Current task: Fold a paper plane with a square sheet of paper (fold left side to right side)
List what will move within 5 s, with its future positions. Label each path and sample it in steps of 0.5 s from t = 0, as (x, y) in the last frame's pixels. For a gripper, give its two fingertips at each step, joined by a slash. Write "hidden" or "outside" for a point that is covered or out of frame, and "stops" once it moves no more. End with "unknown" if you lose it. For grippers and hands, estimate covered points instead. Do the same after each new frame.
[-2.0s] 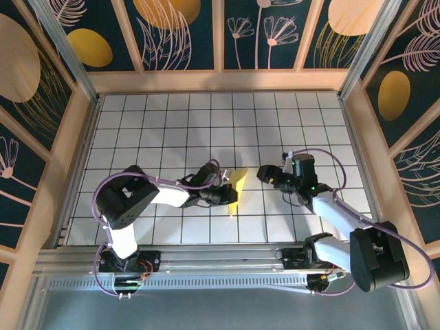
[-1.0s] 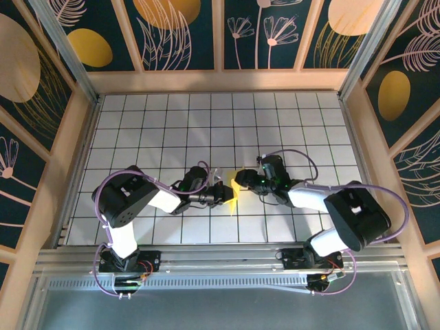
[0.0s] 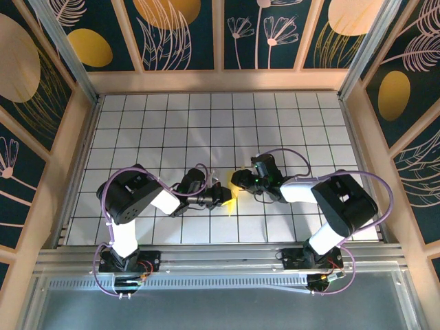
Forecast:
robot's left gripper: (235, 197)/(235, 197) (231, 198)/(234, 196) (228, 192)/(232, 190) (229, 191)/(229, 190) stops

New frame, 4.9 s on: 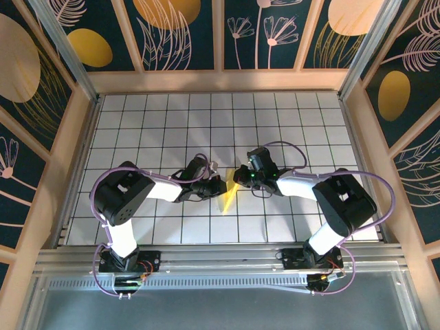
robot's left gripper: (226, 190)/(226, 190) (226, 190)/(226, 190) (226, 190)/(226, 190) (226, 190)/(226, 190) (225, 187)/(229, 186) (224, 180)/(226, 180) (232, 194)/(232, 194) (230, 199)/(230, 199) (229, 201)/(230, 201) stops

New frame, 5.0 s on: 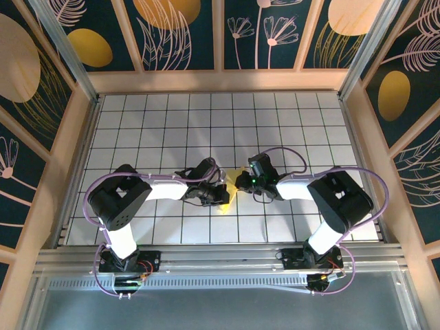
robot's right gripper: (237, 184)/(237, 184) (238, 186)/(238, 186) (234, 190)/(234, 190) (235, 185)/(235, 186) (239, 178)/(239, 178) (241, 172)/(241, 172) (244, 163)/(244, 163) (254, 153)/(254, 153) (234, 173)/(234, 173) (228, 182)/(228, 182) (228, 182)/(228, 182)

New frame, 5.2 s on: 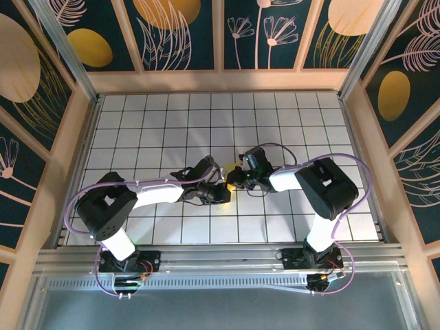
robot's left gripper: (229, 200)/(230, 200) (230, 203)/(230, 203) (228, 205)/(228, 205) (228, 205)/(228, 205) (227, 208)/(227, 208) (225, 205)/(225, 205) (230, 199)/(230, 199) (229, 200)/(229, 200) (230, 202)/(230, 202) (228, 207)/(228, 207) (218, 200)/(218, 200)
robot's right gripper: (227, 181)/(227, 181) (226, 181)/(226, 181) (226, 181)/(226, 181) (226, 181)/(226, 181) (226, 181)/(226, 181) (226, 181)/(226, 181) (225, 181)/(225, 181) (225, 181)/(225, 181) (225, 181)/(225, 181) (223, 182)/(224, 182) (222, 173)/(226, 174)

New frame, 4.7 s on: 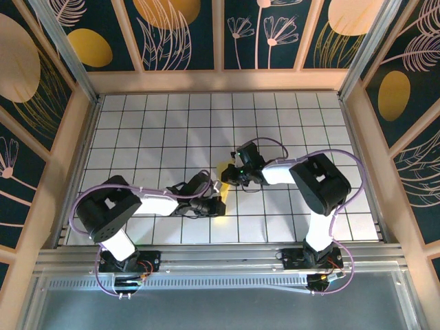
folded yellow paper: (224, 183) (226, 177) (225, 178) (225, 178) (218, 172) (210, 167) (203, 161) (208, 169) (214, 176) (223, 177) (229, 178)
robot's left gripper: (225, 212)/(225, 212) (202, 182)/(206, 181) (183, 171)/(190, 169) (177, 171)/(184, 169) (169, 168)/(182, 164) (169, 167)/(190, 159) (161, 163)/(180, 157) (155, 166)/(175, 158) (158, 168)/(178, 160) stops
robot's right gripper: (222, 180)/(222, 181) (223, 164)/(232, 165) (217, 172)/(232, 172) (230, 176)/(231, 176) (232, 166)/(232, 166) (239, 157)/(239, 157) (209, 160)/(210, 160) (201, 172)/(201, 173) (218, 176)/(218, 176) (230, 177)/(230, 177) (233, 178)/(234, 178)

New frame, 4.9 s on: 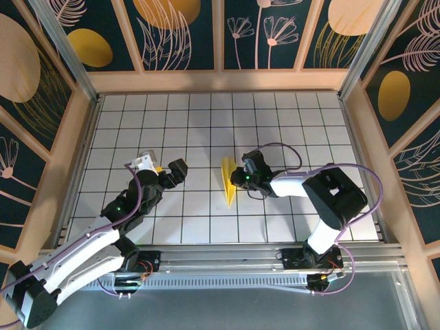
folded yellow paper: (229, 178) (229, 178) (230, 178) (230, 178) (231, 178) (231, 178) (230, 178) (230, 178) (230, 179) (229, 179) (229, 169)
robot's right gripper: (233, 178)/(234, 178) (233, 178)/(235, 178) (233, 177)/(237, 179) (233, 177)/(238, 179) (235, 178)/(243, 180) (231, 171)/(242, 173) (228, 184)/(236, 185) (229, 186)/(233, 186) (230, 189)/(232, 189) (230, 190)/(232, 190) (231, 182)/(231, 182)

